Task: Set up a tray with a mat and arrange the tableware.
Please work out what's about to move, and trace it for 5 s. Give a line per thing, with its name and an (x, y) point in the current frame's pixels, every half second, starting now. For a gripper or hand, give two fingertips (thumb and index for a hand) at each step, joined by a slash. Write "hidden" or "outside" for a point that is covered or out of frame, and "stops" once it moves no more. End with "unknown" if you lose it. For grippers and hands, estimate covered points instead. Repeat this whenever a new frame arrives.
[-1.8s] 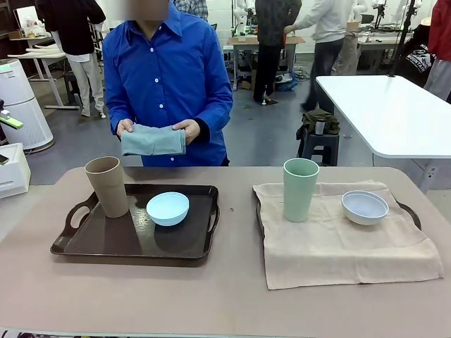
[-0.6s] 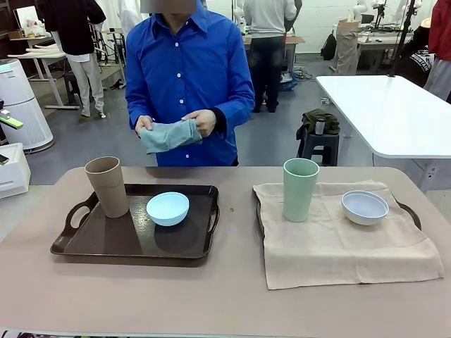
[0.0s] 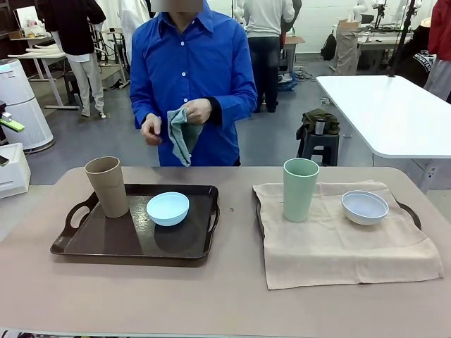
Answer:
teal cloth mat: (183, 134) (178, 137) (178, 137) (175, 143) (175, 139) (178, 136) (176, 132) (172, 126) (167, 120) (175, 125) (184, 124)
hand on the left: (157, 133)/(158, 141) (167, 113)/(166, 123) (172, 113)/(166, 122) (171, 116)/(163, 122) (160, 114)/(152, 119) (143, 114)/(137, 118) (135, 104)/(132, 110) (132, 88)/(132, 95) (130, 73)/(133, 80) (165, 80)/(166, 86) (174, 89)/(173, 95)
hand on the right: (181, 108)/(186, 114) (179, 111)/(181, 117) (178, 113)/(180, 120) (178, 115)/(181, 123) (188, 110)/(192, 118) (213, 105)/(217, 113) (225, 111)/(226, 118) (225, 122)/(224, 130) (225, 134)/(222, 142) outside outside
robot's left gripper: (23, 133)/(8, 163) (51, 131)/(37, 136) (29, 132)/(34, 127) (3, 134)/(22, 130) (5, 132)/(22, 128) (11, 142)/(35, 130) (50, 150)/(68, 135) (48, 152)/(65, 139) (53, 156)/(69, 142) (66, 168)/(81, 152) (74, 178)/(89, 163)
robot's right gripper: outside (409, 153)/(383, 119) (332, 138)/(289, 119) (292, 123)/(251, 105) (291, 124)/(249, 107) (270, 152)/(231, 150) (238, 162)/(203, 164) (234, 161)/(199, 163) (229, 166)/(195, 166) (219, 184)/(186, 183) (213, 199)/(182, 199)

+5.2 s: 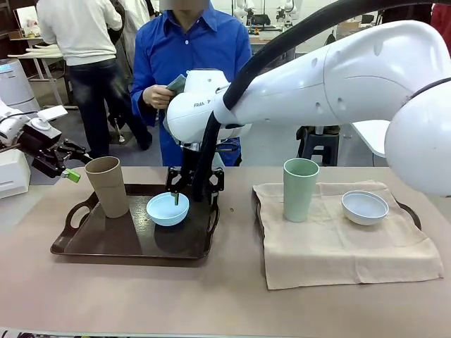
brown cup: (108, 187) (108, 187) (108, 187) (108, 187) (108, 187) (108, 187) (110, 187) (110, 187) (109, 186) (97, 169) (90, 155)
light blue bowl: (168, 208) (168, 208) (168, 208) (168, 208) (168, 208) (168, 208) (167, 208) (161, 208) (159, 208) (159, 188) (158, 174)
teal cloth mat: (187, 123) (188, 125) (185, 127) (182, 128) (184, 129) (185, 130) (185, 132) (187, 132) (184, 130) (183, 132) (174, 147)
hand on the left: (173, 92)/(171, 98) (173, 89)/(171, 94) (171, 86)/(165, 92) (172, 88)/(165, 93) (174, 90)/(172, 95) (170, 91)/(170, 96) (152, 92)/(154, 97) (136, 89)/(136, 95) (126, 83)/(126, 94) (129, 86)/(126, 94) (113, 110)/(111, 117)
hand on the right: outside outside outside (175, 91)/(173, 97) outside outside (214, 92)/(215, 97) (233, 89)/(235, 95) (243, 86)/(243, 94) (249, 95)/(247, 102) (243, 120)/(239, 126)
robot's left gripper: (77, 179)/(93, 165) (85, 183)/(100, 169) (85, 184)/(100, 169) (89, 189)/(103, 175) (96, 196)/(111, 180) (105, 200)/(117, 187) (109, 200)/(119, 189) (113, 197)/(117, 192) (111, 197)/(116, 192) (95, 185)/(109, 169) (83, 168)/(100, 149)
robot's right gripper: (210, 203)/(179, 203) (205, 204)/(174, 204) (204, 204)/(173, 205) (204, 209)/(174, 209) (201, 208)/(171, 208) (192, 214)/(174, 214) (186, 215)/(175, 216) (180, 210)/(178, 210) (181, 211)/(179, 211) (181, 191)/(179, 191) (185, 172)/(182, 172)

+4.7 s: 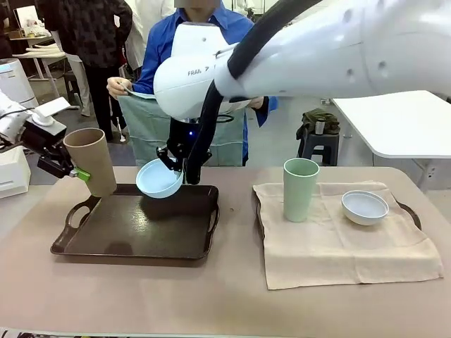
brown cup: (92, 161) (89, 150) (87, 140) (85, 131) (85, 131) (85, 131) (85, 131) (85, 131) (85, 131) (92, 149) (97, 163)
light blue bowl: (159, 178) (158, 172) (156, 166) (155, 161) (155, 161) (155, 161) (155, 161) (155, 161) (155, 161) (165, 168) (171, 187)
teal cloth mat: (183, 134) (167, 155) (151, 177) (138, 201) (137, 228) (138, 233) (142, 226) stops
hand on the left: (131, 88)/(127, 94) (101, 125)/(100, 132) (70, 162)/(74, 171) (45, 198)/(50, 208) (47, 216)/(42, 230) (72, 194)/(64, 198) (106, 176)/(98, 178) outside outside (144, 164)/(141, 168) (142, 165)/(139, 170)
hand on the right: (251, 100)/(248, 106) (237, 133)/(233, 140) (224, 166)/(219, 175) (211, 198)/(207, 209) (206, 216)/(210, 228) (221, 194)/(223, 202) (221, 177)/(219, 182) (228, 171)/(229, 176) (235, 165)/(240, 170) stops
robot's left gripper: (88, 178)/(104, 161) (82, 158)/(99, 139) (84, 150)/(101, 131) (84, 151)/(100, 132) (84, 151)/(100, 132) (84, 151)/(100, 132) (84, 151)/(100, 132) (84, 151)/(100, 132) (84, 151)/(101, 132) (90, 169)/(106, 150) (94, 182)/(110, 164)
robot's right gripper: (183, 181)/(181, 181) (183, 168)/(181, 168) (182, 165)/(179, 165) (181, 165)/(179, 165) (181, 165)/(179, 165) (181, 165)/(179, 165) (181, 165)/(179, 165) (181, 165)/(179, 165) (181, 165)/(179, 165) (188, 174)/(186, 174) (193, 194)/(191, 193)

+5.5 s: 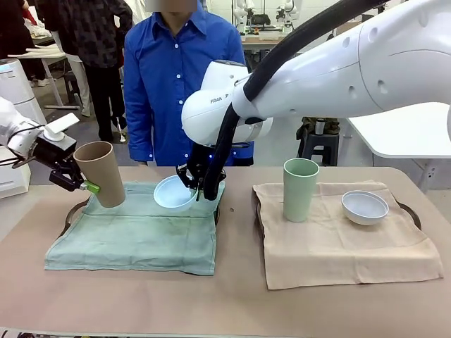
brown cup: (101, 173) (108, 181) (114, 187) (116, 189) stops
light blue bowl: (175, 194) (176, 198) (178, 202) (181, 205) stops
hand on the left: (146, 165)/(142, 170) (165, 165)/(161, 169) (175, 165)/(170, 169) (169, 165)/(164, 169) (166, 165)/(161, 169) (163, 165)/(158, 169) (163, 165)/(159, 169) (165, 165)/(160, 169) (169, 165)/(164, 169) (177, 165)/(172, 169) (175, 165)/(170, 169)
hand on the right: (235, 166)/(240, 170) (250, 165)/(254, 170) (257, 164)/(260, 170) (250, 164)/(255, 170) (247, 163)/(252, 169) (245, 163)/(249, 169) (245, 163)/(250, 169) outside outside outside outside
robot's left gripper: (97, 191)/(113, 173) (103, 196)/(118, 179) (110, 203)/(125, 187) (110, 205)/(126, 187) (108, 206)/(124, 188) (96, 205)/(110, 188) (68, 185)/(76, 171) (65, 160)/(60, 151) (73, 142)/(49, 128) stops
robot's right gripper: (196, 198)/(194, 198) (196, 205)/(194, 205) (196, 205)/(194, 205) (202, 205)/(191, 205) (211, 200)/(184, 201) (217, 192)/(188, 194) (226, 184)/(195, 188) (244, 165)/(209, 171) (251, 152)/(214, 157) stops

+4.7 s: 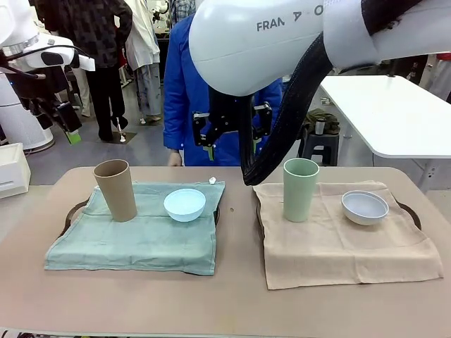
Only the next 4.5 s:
hand on the left: (180, 165)/(175, 169) (172, 165)/(167, 169) (160, 165)/(155, 169) (161, 165)/(154, 170) (168, 165)/(161, 170) (174, 165)/(167, 170) (180, 165)/(173, 170) (183, 165)/(176, 170) stops
hand on the right: outside outside (233, 165)/(237, 170) (210, 164)/(219, 169) (198, 163)/(210, 168) (203, 163)/(216, 168) (208, 163)/(219, 168) (211, 161)/(221, 168) stops
robot's left gripper: (74, 141)/(49, 127) (75, 142)/(51, 128) (89, 154)/(63, 151) (101, 126)/(77, 139) (91, 114)/(79, 137) (86, 122)/(75, 143) (79, 115)/(69, 144) (36, 94)/(37, 132) (26, 97)/(25, 134) (37, 130)/(25, 160)
robot's right gripper: (250, 152)/(213, 157) (251, 151)/(213, 157) (277, 140)/(240, 142) (319, 136)/(285, 120) (373, 140)/(347, 113) (375, 142)/(348, 115) (419, 131)/(400, 95) outside outside outside

